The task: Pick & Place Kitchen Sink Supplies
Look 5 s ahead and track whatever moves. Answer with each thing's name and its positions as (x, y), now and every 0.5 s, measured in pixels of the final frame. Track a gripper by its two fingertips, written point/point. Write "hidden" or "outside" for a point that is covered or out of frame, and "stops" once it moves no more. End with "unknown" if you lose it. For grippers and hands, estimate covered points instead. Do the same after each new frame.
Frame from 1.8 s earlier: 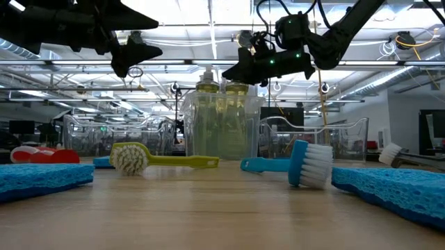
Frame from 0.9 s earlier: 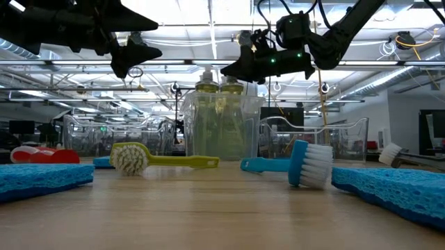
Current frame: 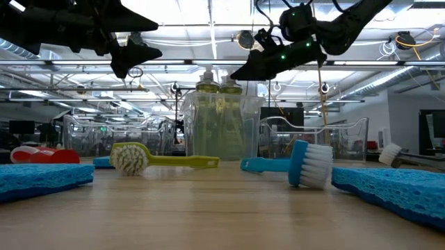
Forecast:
robot's left gripper: (163, 53)/(158, 27) (163, 52)/(158, 27) (158, 54)/(145, 26) (152, 48)/(130, 17) (146, 56)/(122, 23) (146, 57)/(122, 24) (146, 57)/(122, 25) (148, 54)/(125, 23) (119, 41)/(93, 12) (104, 58)/(77, 34) (105, 70)/(77, 46)
robot's right gripper: (232, 76)/(238, 77) (253, 60)/(257, 62) (296, 60)/(298, 66) (310, 42)/(312, 58) (317, 33)/(324, 58) (304, 76)/(322, 93) (307, 100)/(327, 112) (306, 134)/(329, 147) (309, 145)/(333, 160) (310, 145)/(333, 161) (305, 138)/(327, 155)

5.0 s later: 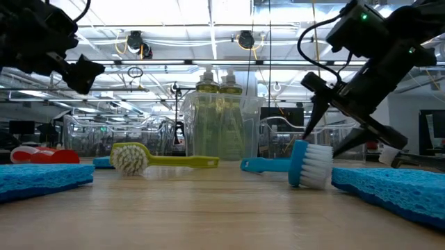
robot's left gripper: (106, 71)/(77, 46) (103, 84)/(78, 57) stops
robot's right gripper: (304, 138)/(326, 155) (294, 135)/(312, 151) (292, 135)/(309, 151) (292, 135)/(309, 151) (292, 135)/(309, 151) (289, 132)/(305, 148) (286, 129)/(302, 146) (286, 127)/(302, 144) (288, 125)/(304, 143) (286, 119)/(301, 137) (298, 105)/(316, 117)

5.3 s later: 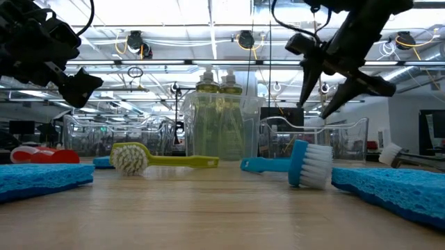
blue sponge: hidden hidden hidden hidden hidden hidden hidden (305, 138) (268, 106) (246, 71) (236, 52)
robot's left gripper: (104, 84)/(78, 57) (103, 84)/(78, 57) (103, 84)/(78, 57) (103, 84)/(78, 57) (103, 84)/(78, 57) (103, 84)/(78, 57) (103, 84)/(78, 57) (103, 84)/(78, 57) (107, 85)/(85, 60) (109, 86)/(88, 62) (110, 80)/(92, 51)
robot's right gripper: (302, 106)/(322, 116) (298, 138)/(319, 146) (300, 162)/(322, 168) (298, 160)/(319, 166) (309, 166)/(329, 170) (339, 181)/(345, 181) (339, 173)/(339, 173) (318, 133)/(318, 133) (283, 106)/(283, 106) (260, 75)/(260, 75) (255, 62)/(255, 62)

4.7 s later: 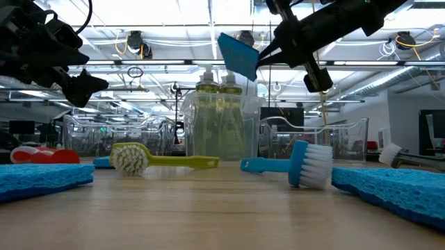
blue sponge: (238, 56) (235, 49) (232, 31) (220, 14) (198, 21) (194, 31) (197, 35) (195, 38) (191, 40) (143, 58) (111, 81)
robot's left gripper: (109, 86)/(88, 62) (115, 61)/(97, 27) (115, 27)/outside (126, 49)/(115, 13) (155, 24)/outside (187, 38)/(188, 2) (202, 43)/(207, 9) (207, 36)/(208, 31) (203, 36)/(203, 35) (159, 49)/(160, 49) (119, 80)/(120, 80)
robot's right gripper: (255, 64)/(255, 64) (252, 57)/(252, 57) (246, 42)/(246, 42) (238, 24)/(238, 24) (212, 32)/(212, 32) (215, 35)/(215, 35) (217, 39)/(217, 39) (217, 38)/(217, 38) (215, 34)/(218, 39) (214, 21)/(219, 36) (214, 19)/(218, 33)

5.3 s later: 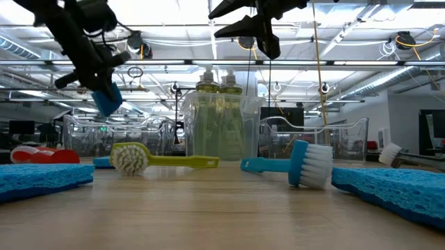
blue sponge: (106, 99) (105, 114) (104, 130) (102, 146) (105, 155) stops
robot's left gripper: (114, 101)/(115, 101) (105, 125)/(105, 125) (102, 128)/(103, 128) (97, 128)/(107, 128) (115, 113)/(127, 107) (117, 89)/(129, 77) (105, 112)/(123, 103) (99, 126)/(121, 118) (98, 139)/(122, 133) (98, 157)/(121, 154) (103, 170)/(126, 164)
robot's right gripper: (214, 19)/(219, 33) (214, 20)/(219, 34) (214, 21)/(219, 35) (214, 21)/(219, 35) (214, 21)/(219, 35) (214, 23)/(219, 37) (217, 30)/(221, 42) (266, 32)/(269, 42) (313, 19)/(310, 31) (329, 28)/(325, 40) (332, 46)/(327, 58)

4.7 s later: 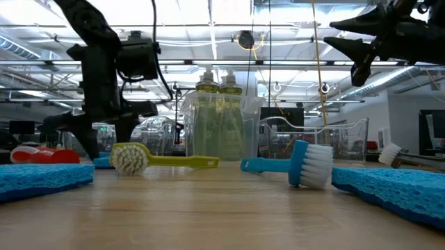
blue sponge: (114, 162) (120, 162) (124, 161) (132, 140) (140, 114) (134, 87) (129, 82) (134, 102) (139, 122) (141, 134) (140, 140)
robot's left gripper: (98, 166)/(121, 162) (106, 169)/(128, 164) (120, 167)/(121, 166) (121, 157)/(122, 157) (136, 125)/(136, 125) (134, 89)/(134, 89) (123, 80)/(123, 80) (129, 104)/(129, 104) (134, 123)/(134, 123) (136, 135)/(136, 135) (135, 136)/(137, 136)
robot's right gripper: (329, 30)/(325, 41) (334, 52)/(330, 64) (335, 50)/(330, 62) (335, 48)/(330, 61) (346, 9)/(338, 23) outside/(348, 7) outside outside stops

